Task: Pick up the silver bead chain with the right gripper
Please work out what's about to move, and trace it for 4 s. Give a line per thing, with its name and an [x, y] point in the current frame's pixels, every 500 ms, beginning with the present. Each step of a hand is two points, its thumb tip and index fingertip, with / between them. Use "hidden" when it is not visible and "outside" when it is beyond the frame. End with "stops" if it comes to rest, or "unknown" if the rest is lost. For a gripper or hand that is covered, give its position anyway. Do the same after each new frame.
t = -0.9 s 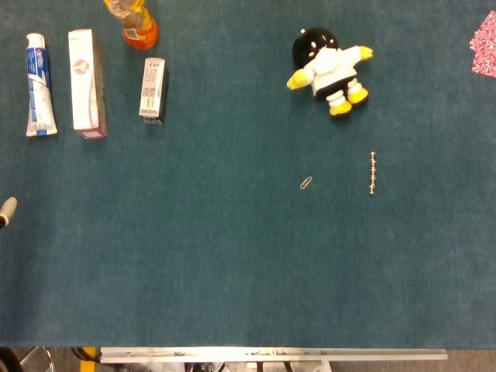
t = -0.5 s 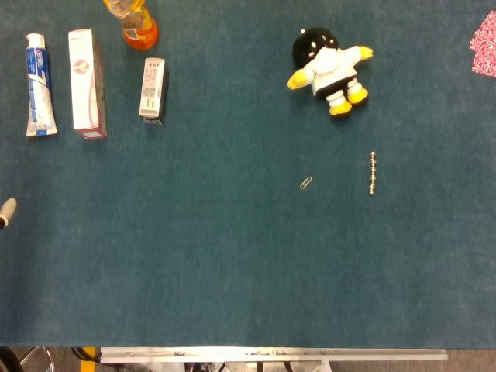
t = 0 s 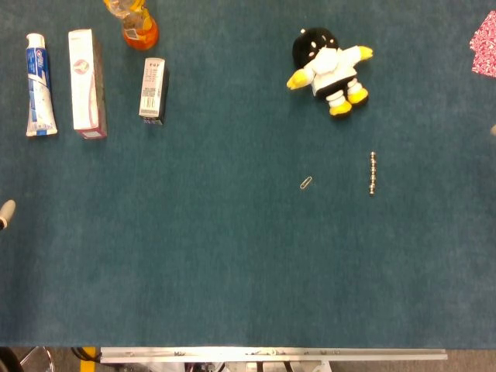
left robot hand: [12, 202]/[0, 161] [4, 206]/[0, 165] [5, 208]/[0, 167] [2, 208]/[0, 167] [0, 211]/[0, 170] outside outside outside outside
right robot hand: [494, 172]/[493, 132] [447, 181]/[425, 140] [415, 193]/[393, 164] [394, 191]/[382, 174] [383, 193]/[373, 181] [377, 191]/[369, 182] [373, 189]/[367, 183] [372, 188]/[368, 183] [367, 187]/[365, 181]

